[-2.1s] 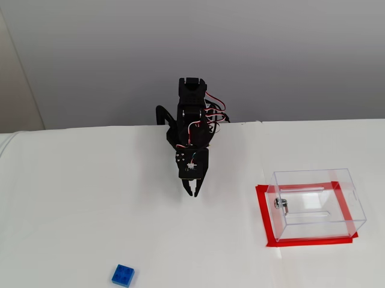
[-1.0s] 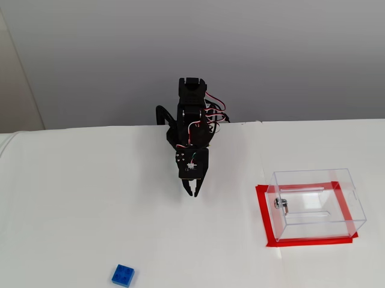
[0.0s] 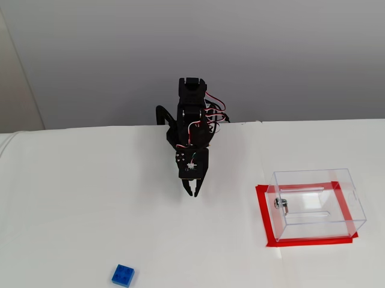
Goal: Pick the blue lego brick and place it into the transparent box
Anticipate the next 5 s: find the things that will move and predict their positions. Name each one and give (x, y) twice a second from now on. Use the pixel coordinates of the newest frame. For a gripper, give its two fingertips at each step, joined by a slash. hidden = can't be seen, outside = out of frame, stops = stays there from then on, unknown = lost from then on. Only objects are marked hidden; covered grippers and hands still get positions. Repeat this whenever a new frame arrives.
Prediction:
gripper: (194, 194)/(194, 194) (194, 194)/(194, 194) (194, 194)/(194, 194) (194, 194)/(194, 194) (194, 194)/(194, 194) (194, 194)/(194, 194) (194, 194)/(194, 194) (194, 194)/(194, 194) (199, 195)/(199, 195) (197, 202)/(197, 202) (193, 212)/(193, 212)

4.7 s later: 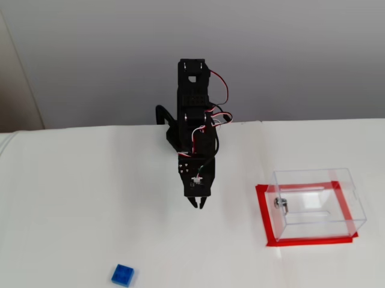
gripper: (197, 209)/(197, 209) (175, 211)/(175, 211) (131, 198)/(131, 198) (128, 212)/(127, 212) (123, 236)/(123, 236) (120, 245)/(104, 240) (128, 261)/(110, 257) (129, 271)/(112, 266) (133, 278)/(116, 273) (136, 282)/(120, 277) (138, 283)/(128, 280)

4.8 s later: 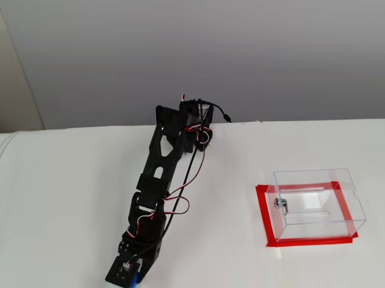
blue lego brick: (128, 278) (129, 272) (131, 266) (171, 235) (231, 203) (279, 184) (307, 179) (323, 182) (316, 198) (311, 221) (315, 228)
gripper: (137, 283)/(125, 279) (137, 283)/(128, 280) (140, 274)/(128, 272) (176, 243)/(163, 242) (233, 209)/(222, 212) (292, 178)/(285, 184) (319, 159)/(316, 166) (324, 180)/(322, 187) (323, 184)/(320, 191) (323, 184)/(319, 194) (322, 183)/(321, 186)

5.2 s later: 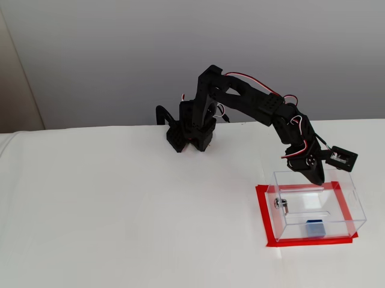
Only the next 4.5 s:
gripper: (322, 183)/(322, 183) (320, 177)/(320, 178) (264, 175)/(264, 176) (217, 179)/(216, 179) (207, 187)/(206, 187) (203, 196)/(202, 196) (199, 196)/(199, 196) stops

